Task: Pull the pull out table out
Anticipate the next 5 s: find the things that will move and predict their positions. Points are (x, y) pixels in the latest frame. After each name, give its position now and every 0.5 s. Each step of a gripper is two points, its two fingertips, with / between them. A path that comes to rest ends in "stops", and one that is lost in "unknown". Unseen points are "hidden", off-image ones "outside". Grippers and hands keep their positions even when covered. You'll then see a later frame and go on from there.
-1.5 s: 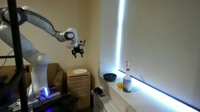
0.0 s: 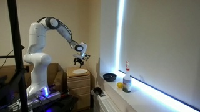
gripper: (80, 68)/(75, 65) (77, 74)/(74, 71) (77, 75)/(74, 72) (77, 79)/(74, 75) (78, 80)/(76, 76) (77, 80)/(76, 76) (77, 80)/(76, 76) (79, 81)/(78, 77) stops

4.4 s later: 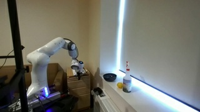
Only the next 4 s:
wooden pull-out table: (79, 76) (79, 76) (79, 76) (79, 76) (79, 76) (79, 77) (80, 79) (80, 80) (81, 81)
gripper: (79, 80)/(78, 76) (79, 81)/(78, 77) (78, 80)/(77, 77) (79, 81)/(78, 77) (79, 81)/(79, 77) (80, 81)/(79, 77) (80, 83)/(80, 80) (81, 86)/(81, 83) (80, 86)/(81, 84)

